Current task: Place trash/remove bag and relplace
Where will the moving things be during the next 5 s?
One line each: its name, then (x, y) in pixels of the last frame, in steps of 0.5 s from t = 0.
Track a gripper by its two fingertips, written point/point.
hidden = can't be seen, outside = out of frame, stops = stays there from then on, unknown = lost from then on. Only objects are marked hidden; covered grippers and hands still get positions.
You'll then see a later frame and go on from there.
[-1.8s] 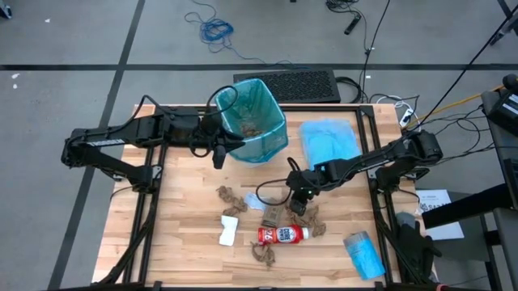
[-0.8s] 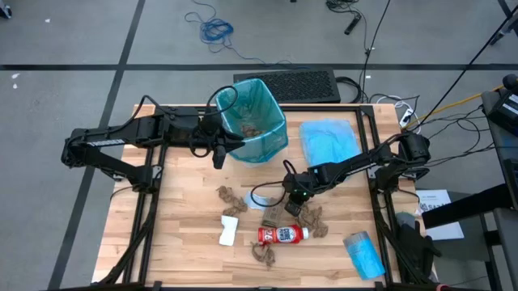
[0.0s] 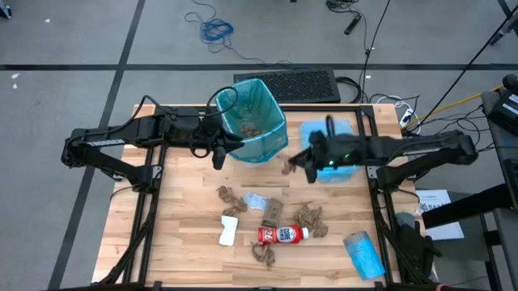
small crumpled brown paper: (287, 166) (270, 134) (256, 111) (256, 119) (253, 123) (249, 121) stops
robot's left gripper: (243, 140)/(244, 145) (243, 140)/(244, 145) (235, 148)/(236, 153) (236, 148)/(236, 153) (235, 148)/(236, 153) (229, 147)/(230, 152) (224, 164)/(225, 169) (223, 167)/(224, 172) (222, 174)/(223, 179) (233, 178)/(234, 183) (236, 145)/(238, 150)
robot's right gripper: (289, 157)/(289, 157) (278, 107)/(278, 107) (259, 107)/(259, 107) (257, 104)/(258, 103) (256, 105)/(259, 102) (272, 99)/(275, 96) (292, 105)/(296, 102) stops

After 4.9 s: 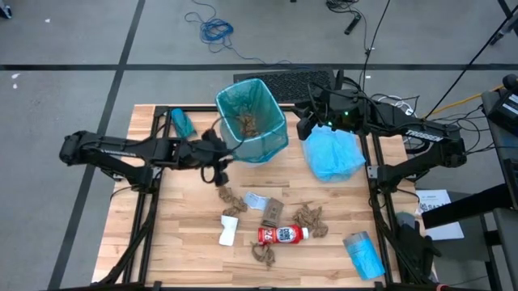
small crumpled brown paper: (226, 194) (226, 194) (226, 194) (226, 194) (226, 194) (226, 194) hidden hidden (230, 182) (235, 143) (244, 109)
robot's left gripper: (236, 152)/(238, 157) (241, 140)/(243, 144) (229, 161)/(230, 165) (221, 184)/(221, 189) (225, 190)/(225, 194) (226, 194)/(226, 201) (226, 191)/(228, 201) (227, 195)/(227, 196) (230, 188)/(230, 188) (239, 137)/(239, 137) (252, 105)/(252, 105)

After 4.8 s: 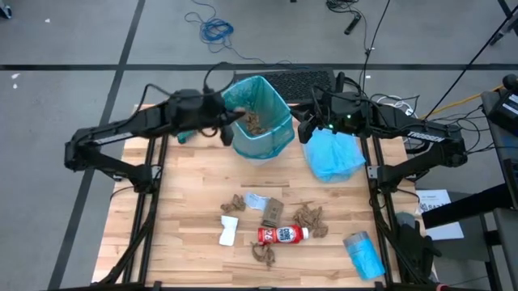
small crumpled brown paper: (240, 112) (252, 103) (256, 110) (259, 122) (260, 127) stops
red and white bottle: (282, 234) (282, 234) (282, 234) (282, 234) (282, 234) (282, 234) (282, 234) (281, 236) (280, 239) (277, 244) (276, 242)
twisted brown paper: (263, 254) (263, 254) (263, 254) (263, 254) (263, 254) (263, 254) (263, 254) (263, 255) (263, 258) (262, 263) (261, 267)
robot's left gripper: (245, 113)/(245, 113) (256, 99)/(257, 102) (254, 98)/(258, 103) (254, 113)/(256, 118) (247, 137)/(247, 143) (241, 151)/(242, 158) stops
robot's right gripper: (290, 111)/(294, 107) (290, 111)/(294, 107) (290, 111)/(294, 107) (290, 116)/(293, 113) (292, 145)/(294, 141) (299, 197)/(300, 187) (299, 231)/(302, 219) (288, 242)/(289, 229) (281, 238)/(281, 224) (279, 249)/(278, 235) (279, 243)/(279, 237)

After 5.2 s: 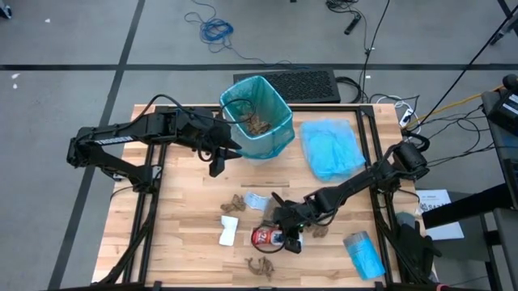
red and white bottle: (276, 237) (269, 219) (256, 147) (259, 92) (256, 91) (254, 93) (255, 100) (253, 119) (253, 124) stops
robot's left gripper: (241, 150)/(241, 156) (240, 149)/(240, 156) (225, 132)/(225, 140) (227, 134)/(227, 142) (227, 136)/(226, 143) (227, 136)/(226, 143) (227, 136)/(226, 144) (227, 136)/(226, 144) (227, 136)/(226, 144) (230, 144)/(229, 152) (229, 146)/(229, 153)
robot's right gripper: (278, 239)/(278, 234) (273, 219)/(274, 215) (262, 149)/(263, 144) (262, 99)/(265, 95) (257, 100)/(263, 92) (256, 101)/(262, 92) (256, 100)/(264, 88) (256, 100)/(264, 88) (256, 102)/(263, 91) (253, 143)/(258, 130) (262, 169)/(266, 155)

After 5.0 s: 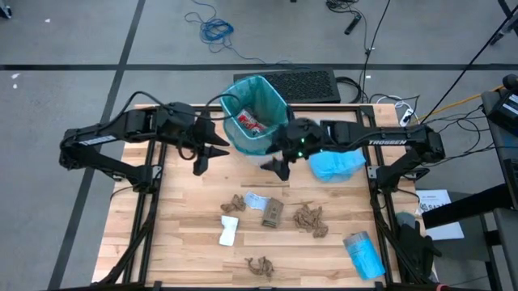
large crumpled brown paper: (308, 217) (308, 217) (308, 217) (308, 217) (308, 217) (307, 218) (299, 206) (295, 178) (287, 127) (266, 104) (263, 112)
robot's left gripper: (229, 146)/(229, 153) (233, 136)/(232, 144) (234, 141)/(233, 149) stops
robot's right gripper: (262, 169)/(266, 155) (285, 202)/(291, 189) (301, 220)/(308, 207) (302, 218)/(311, 208) (302, 217)/(310, 207) (303, 215)/(308, 208) (301, 202)/(301, 202) (298, 170)/(298, 170) (294, 118)/(294, 118) (272, 98)/(272, 98) (264, 99)/(264, 99)

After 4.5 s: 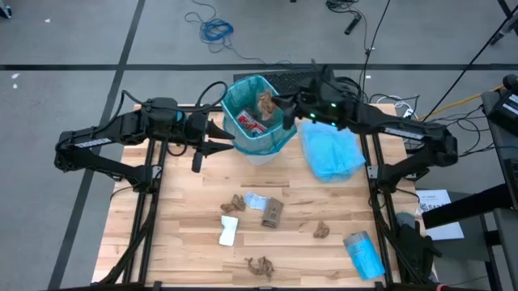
large crumpled brown paper: (266, 104) (263, 112) (260, 120) (258, 123) stops
crumpled brown paper: (234, 205) (234, 205) (234, 205) (234, 205) (234, 205) (234, 205) (234, 205) (234, 205) (235, 202) (236, 199) (240, 182)
robot's left gripper: (235, 140)/(234, 147) (234, 139)/(234, 147) (234, 138)/(234, 146) (234, 138)/(234, 146) (236, 149)/(236, 156) (233, 174)/(233, 180) (228, 191)/(229, 197) (231, 201)/(232, 207) (233, 199)/(234, 210) (234, 202)/(234, 202) (234, 185)/(234, 185)
robot's right gripper: (272, 98)/(272, 98) (264, 99)/(264, 99) (265, 97)/(266, 97) (263, 100)/(265, 98) (264, 119)/(265, 116) (273, 124)/(274, 121) stops

